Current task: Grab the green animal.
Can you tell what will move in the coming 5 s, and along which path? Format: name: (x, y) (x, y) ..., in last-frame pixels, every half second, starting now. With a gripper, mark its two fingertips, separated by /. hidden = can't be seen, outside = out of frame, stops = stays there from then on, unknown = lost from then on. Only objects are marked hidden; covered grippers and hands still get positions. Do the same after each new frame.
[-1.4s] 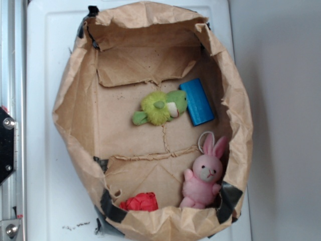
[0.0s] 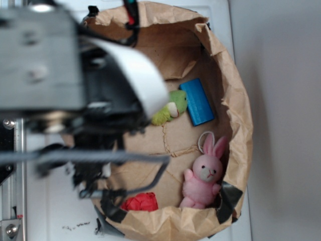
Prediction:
green plush animal: (160, 107) (160, 107) (160, 107) (160, 107) (160, 107) (160, 104) (160, 100) (160, 102) (142, 104) (126, 107) (152, 103)
black robot gripper: (98, 108)/(98, 158) (142, 93)/(140, 144) (152, 92)/(150, 141) (153, 93)/(150, 141) (166, 89)/(164, 136) (175, 86)/(172, 127) (178, 85)/(176, 116) (176, 93)/(175, 113) (158, 94)/(157, 113) (146, 95)/(145, 117) (179, 89)/(178, 114)

